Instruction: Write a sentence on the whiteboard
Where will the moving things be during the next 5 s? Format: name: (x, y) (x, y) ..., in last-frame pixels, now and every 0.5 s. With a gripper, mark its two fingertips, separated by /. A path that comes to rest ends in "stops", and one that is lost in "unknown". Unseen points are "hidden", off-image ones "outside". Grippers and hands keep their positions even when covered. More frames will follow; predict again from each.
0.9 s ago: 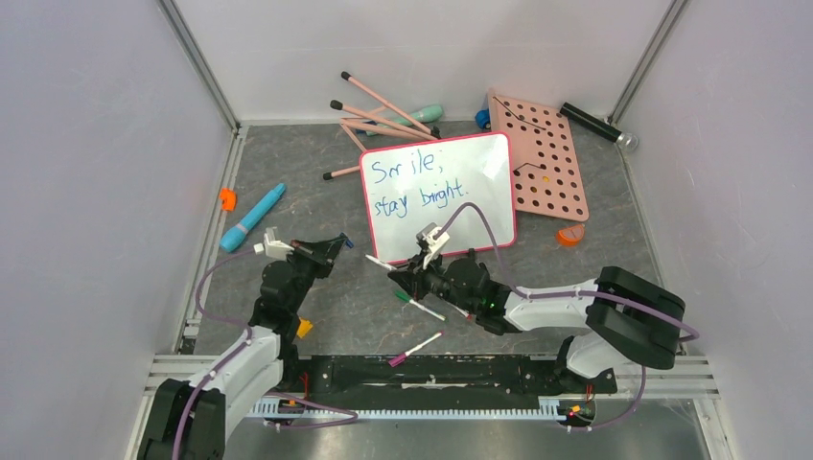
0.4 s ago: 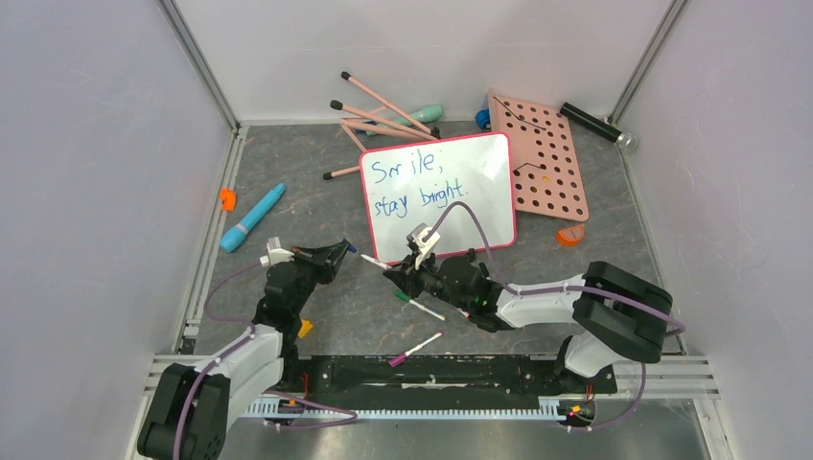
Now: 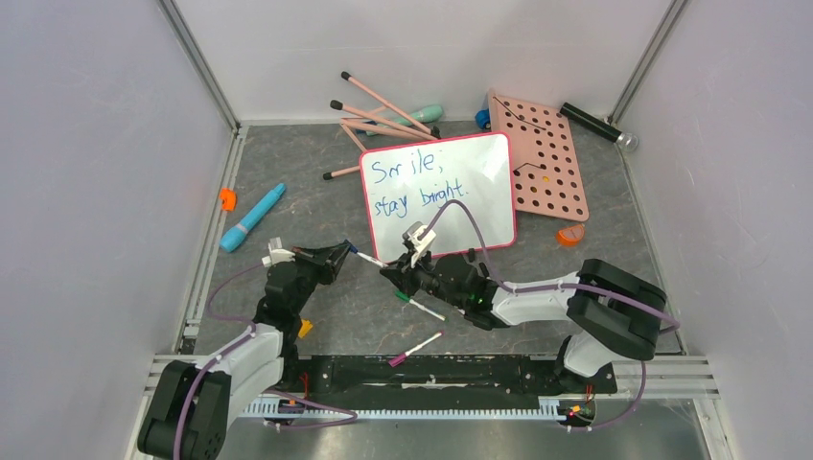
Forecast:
white marker with blue ink: (380, 264) (378, 263) (376, 262) (376, 261) (375, 261) (374, 260) (373, 258) (370, 253) (375, 244) (398, 242) (395, 244)
blue marker cap: (351, 248) (351, 248) (351, 247) (350, 247) (350, 247) (349, 246) (348, 244) (346, 238) (351, 228) (375, 228) (374, 231)
robot's left gripper: (348, 244)/(348, 244) (347, 242)/(347, 242) (346, 242)/(346, 242) (346, 243)/(346, 243) (345, 243)/(345, 243) (345, 244)/(345, 244) (346, 243)/(346, 243) (342, 238)/(342, 238) (349, 225)/(349, 225) (375, 230)/(375, 230) (392, 254)/(395, 247)
robot's right gripper: (382, 268)/(383, 266) (381, 268)/(383, 267) (380, 266)/(382, 265) (381, 267)/(382, 265) (380, 266)/(381, 265) (379, 265)/(380, 264) (375, 263)/(376, 262) (366, 253)/(367, 251) (367, 240)/(368, 239) (394, 245)/(395, 244) (398, 247)/(399, 246)

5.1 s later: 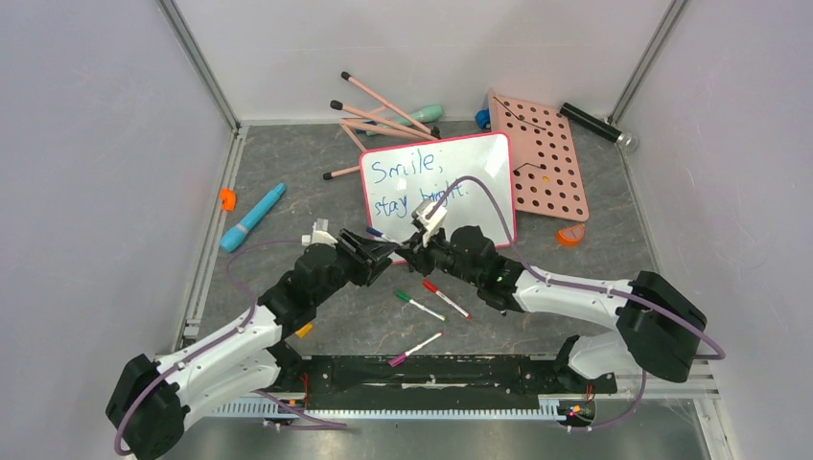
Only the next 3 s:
white marker with blue ink: (395, 244) (429, 250) (457, 278) (450, 292) stops
blue marker cap: (373, 231) (407, 238) (434, 267) (431, 279) stops
robot's left gripper: (391, 259)/(396, 246) (358, 258)/(381, 248) (339, 257)/(371, 256) (329, 248)/(364, 247) (294, 242)/(331, 239) (280, 241)/(315, 238) (282, 215)/(316, 212)
robot's right gripper: (398, 246)/(399, 245) (431, 268)/(433, 266) (454, 281)/(455, 280) (454, 274)/(476, 261) (542, 235)/(570, 240) (556, 218)/(586, 222) (551, 219)/(589, 223)

